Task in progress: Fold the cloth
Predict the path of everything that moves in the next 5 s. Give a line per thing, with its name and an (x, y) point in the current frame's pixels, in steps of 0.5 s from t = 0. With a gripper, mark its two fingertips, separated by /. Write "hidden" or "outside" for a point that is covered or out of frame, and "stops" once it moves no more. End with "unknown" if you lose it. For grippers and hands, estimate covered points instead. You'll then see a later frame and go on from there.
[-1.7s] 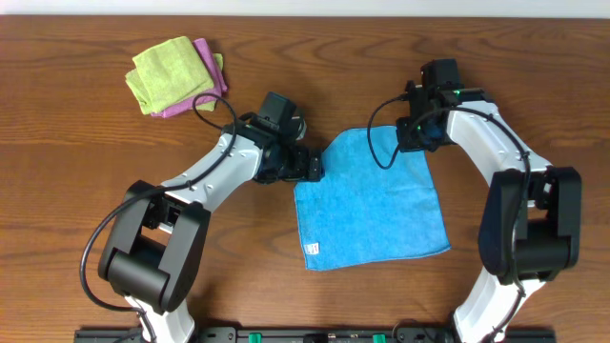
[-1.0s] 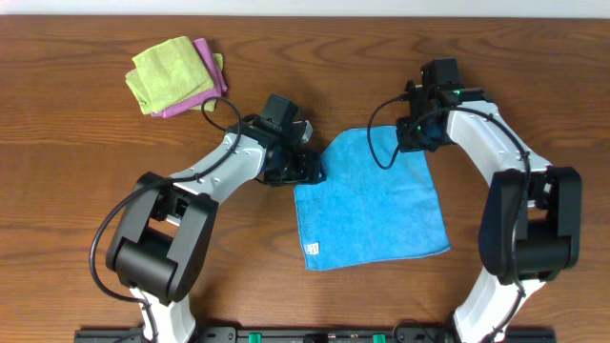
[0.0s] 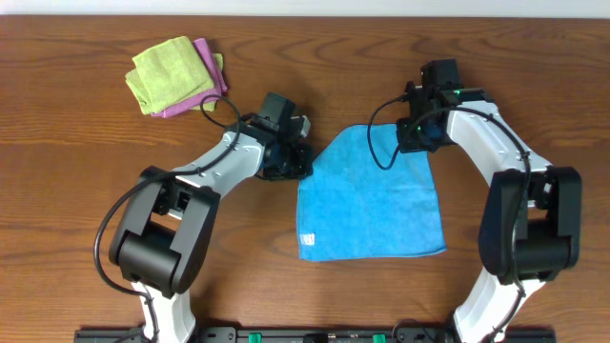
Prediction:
blue cloth: (371, 197) (366, 194) (362, 192) (357, 189) stops
robot's left gripper: (311, 171)/(312, 171) (299, 155)/(301, 154) (277, 167)/(312, 162) (273, 125)/(308, 121) (257, 150)/(303, 158) (235, 216)/(277, 221) (249, 233)/(287, 233) (262, 234)/(299, 232) (266, 237)/(298, 235) (263, 227)/(292, 226) (267, 226)/(295, 227)
robot's right gripper: (407, 142)/(407, 142) (402, 132)/(402, 132) (404, 133)/(404, 133) (421, 126)/(421, 126) (453, 142)/(453, 142) (444, 215)/(444, 215) (423, 241)/(434, 244) (414, 244)/(435, 251) (416, 241)/(433, 246) (414, 243)/(425, 247) (414, 244)/(431, 251)

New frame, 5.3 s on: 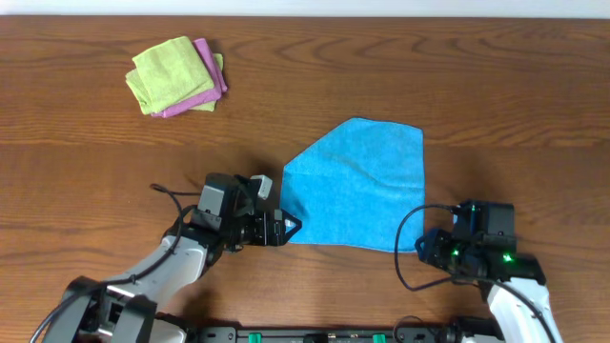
blue cloth: (357, 189) (357, 189) (358, 190) (358, 191) (358, 191) (358, 191) (361, 187) (365, 180) stops
robot's left gripper: (276, 224)/(302, 226) (280, 231)/(304, 231) (281, 231)/(302, 230) (280, 231)/(302, 229) (281, 226)/(302, 225) (285, 227)/(298, 226) (292, 222)/(293, 222) (300, 201)/(301, 201) (302, 166)/(303, 166) (298, 176)/(299, 176) (298, 176)/(299, 176)
robot's right gripper: (416, 243)/(432, 250) (417, 237)/(431, 244) (408, 228)/(420, 235) (409, 237)/(420, 244) (413, 236)/(424, 243) (411, 242)/(418, 247) (412, 240)/(412, 240) (409, 222)/(409, 222) (416, 193)/(416, 193) (423, 228)/(438, 240) (409, 240)/(423, 254)

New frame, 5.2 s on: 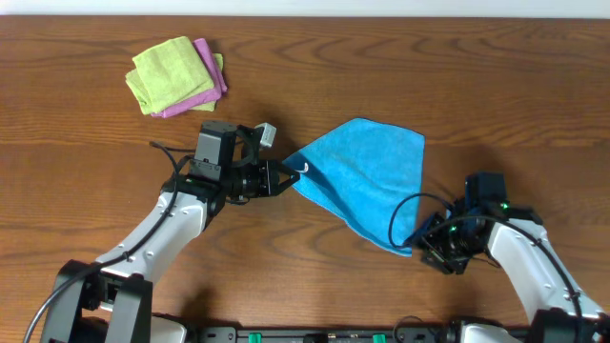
blue cloth: (368, 176) (367, 176) (367, 176) (366, 174) (364, 167) (360, 152) (352, 123) (365, 115) (381, 114) (386, 116) (386, 133)
robot's left gripper: (298, 176)/(299, 176) (298, 176)/(299, 176) (298, 176)/(299, 176) (298, 176)/(299, 176) (301, 158)/(302, 158) (295, 132)/(296, 132) (286, 86)/(286, 86) (275, 57)/(276, 58) (267, 70)/(268, 70) (280, 83)/(281, 83) (304, 104)/(304, 104)
robot's right gripper: (405, 243)/(419, 257) (397, 239)/(408, 251) (401, 242)/(403, 243) (398, 233)/(398, 233) (404, 196)/(404, 196) (412, 159)/(412, 159) (422, 111)/(422, 111) (431, 82)/(431, 82) (427, 92)/(427, 92) (425, 101)/(425, 101) (430, 160)/(430, 160)

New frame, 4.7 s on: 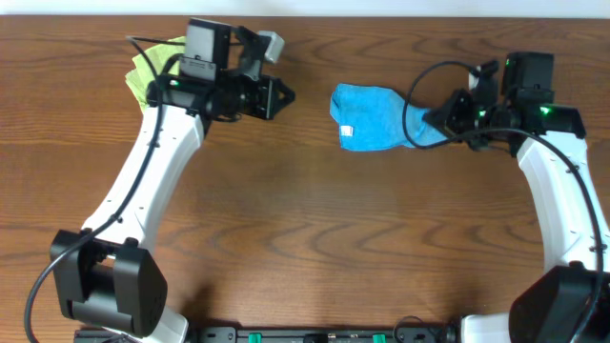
blue cloth: (385, 118) (386, 143) (387, 149) stops
robot's left gripper: (294, 96)/(295, 96) (304, 111)/(305, 111) (317, 162)/(317, 162) (312, 159)/(331, 165) (306, 143)/(327, 151) (316, 136)/(334, 145) (323, 146)/(336, 153) (330, 151)/(340, 158) (332, 158)/(333, 158) (334, 154)/(334, 154) (330, 143)/(330, 143)
robot's right gripper: (423, 118)/(423, 118) (443, 170)/(443, 170) (432, 199)/(432, 199) (426, 196)/(426, 196) (424, 195)/(424, 195) (423, 195)/(423, 195) (423, 195)/(423, 195) (420, 193)/(420, 193) (420, 191)/(420, 191) (420, 186)/(420, 186) (419, 180)/(419, 180)

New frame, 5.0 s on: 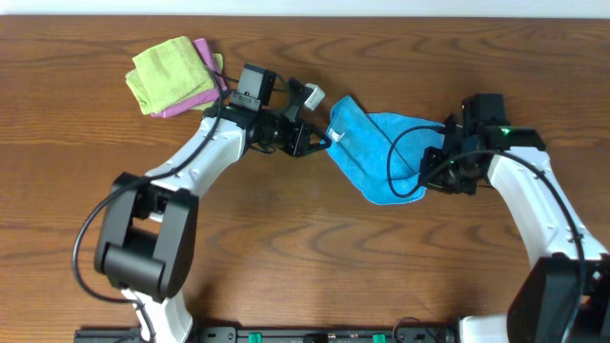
blue cloth: (387, 152) (381, 159) (388, 168) (397, 182) (396, 177) (395, 157) (391, 154) (375, 138) (353, 123) (351, 129) (358, 150)
robot's left gripper: (330, 143)/(330, 143) (327, 164)/(327, 164) (330, 177)/(330, 178) (350, 205)/(350, 205) (345, 192)/(346, 193) (328, 149)/(329, 150) (326, 134)/(326, 135) (309, 113)/(310, 113) (283, 97)/(284, 97) (289, 106)/(290, 107) (300, 143)/(301, 143)
robot's right gripper: (419, 180)/(419, 180) (426, 183)/(426, 183) (450, 188)/(450, 188) (455, 200)/(455, 200) (454, 184)/(454, 184) (470, 134)/(470, 134) (465, 133)/(465, 133) (448, 118)/(448, 118) (426, 102)/(426, 102) (420, 109)/(420, 109) (423, 138)/(423, 138)

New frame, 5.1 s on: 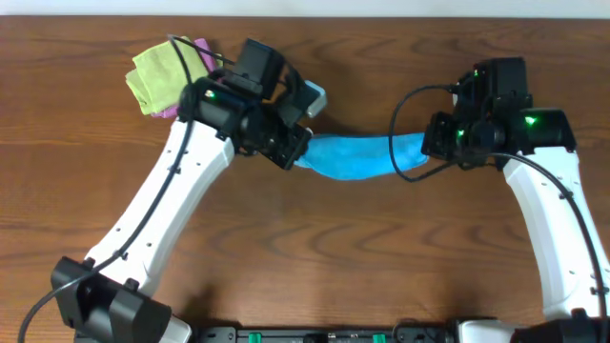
blue cloth: (360, 155) (377, 163) (372, 193) (369, 215) (369, 224) (371, 223) (374, 222) (375, 221) stops
robot's left gripper: (307, 152)/(308, 153) (313, 158)/(314, 159) (288, 193)/(289, 194) (297, 228)/(297, 228) (303, 228)/(304, 229) (304, 210)/(305, 210) (315, 201)/(316, 201) (320, 201)/(320, 201) (319, 207)/(319, 208) (317, 194)/(317, 194) (320, 186)/(320, 187)
robot's right gripper: (424, 145)/(424, 145) (445, 153)/(445, 153) (452, 192)/(452, 192) (451, 233)/(451, 233) (438, 240)/(438, 240) (437, 237)/(437, 237) (451, 231)/(451, 231) (444, 225)/(444, 225) (441, 223)/(441, 223) (440, 214)/(440, 214) (445, 208)/(445, 208)

